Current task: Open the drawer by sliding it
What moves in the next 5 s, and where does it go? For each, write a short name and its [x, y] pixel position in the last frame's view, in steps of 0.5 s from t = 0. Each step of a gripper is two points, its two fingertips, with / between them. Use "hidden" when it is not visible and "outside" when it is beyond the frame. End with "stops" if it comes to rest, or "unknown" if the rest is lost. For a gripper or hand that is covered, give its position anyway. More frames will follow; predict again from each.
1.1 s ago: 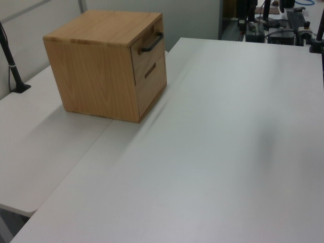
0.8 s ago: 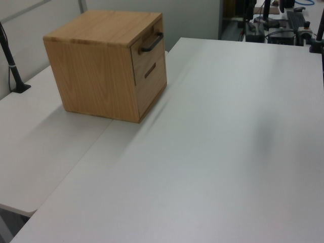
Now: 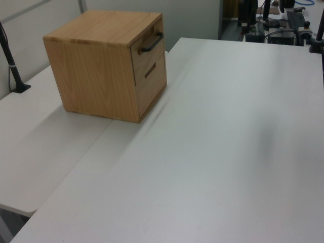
gripper: [252, 25]/[246, 33] [251, 28]/[245, 37] [239, 26]/[230, 32] [220, 25]/[198, 19] [201, 34]/[181, 22] [182, 48]/[166, 37] [172, 49]/[157, 37] [165, 47]/[156, 40] [158, 40]/[157, 40] [158, 41]/[156, 40] [163, 49]/[150, 38]

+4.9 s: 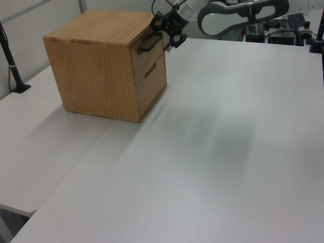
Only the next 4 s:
wooden drawer with black handle: [116, 49] [117, 49] [124, 50] [142, 51] [160, 53] [171, 54] stops
gripper: [164, 49]/[150, 38] [156, 46]/[153, 43] [163, 46]/[160, 44] [184, 47]/[180, 45] [203, 50]/[200, 47] [215, 51]/[212, 49] [227, 46]/[208, 37] [250, 40]/[235, 46] [252, 32]/[244, 41]

